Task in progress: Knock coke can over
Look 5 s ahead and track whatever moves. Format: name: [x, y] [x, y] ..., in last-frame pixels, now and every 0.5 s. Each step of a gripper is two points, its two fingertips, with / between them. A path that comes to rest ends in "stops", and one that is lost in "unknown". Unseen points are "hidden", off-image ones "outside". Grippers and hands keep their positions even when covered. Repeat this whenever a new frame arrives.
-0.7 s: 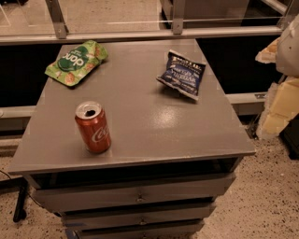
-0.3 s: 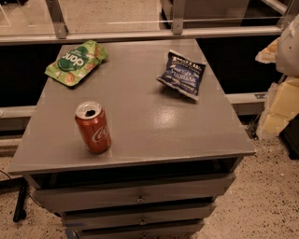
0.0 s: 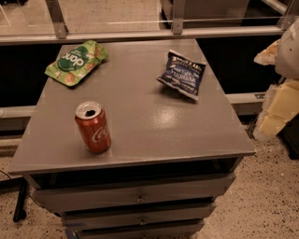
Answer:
red coke can: [93, 127] [93, 127] [93, 127] [93, 127] [93, 127] [91, 128] [83, 130] [87, 127] [90, 124] [96, 119] [105, 108]
gripper: [258, 136]/[256, 60] [222, 149]/[227, 78] [176, 159]/[189, 92] [127, 162]/[148, 99] [78, 154]/[112, 95] [55, 158]/[93, 97] [48, 165]/[86, 103] [63, 152]/[90, 105] [77, 139]/[93, 108] [91, 127]/[98, 106] [100, 116]/[106, 95]

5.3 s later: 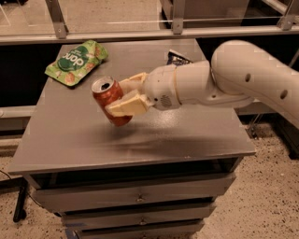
red coke can: [111, 101] [111, 99] [103, 109] [101, 120] [106, 119] [108, 116] [109, 112] [110, 109] stops
gripper: [107, 109]/[111, 87] [107, 108]/[109, 88] [100, 120]/[99, 98] [99, 131]/[98, 107] [104, 130]/[102, 106] [108, 130]/[104, 101] [112, 133]/[105, 93] [117, 137]/[107, 84] [121, 139]/[110, 83] [133, 132]/[127, 76] [145, 125]/[143, 70]

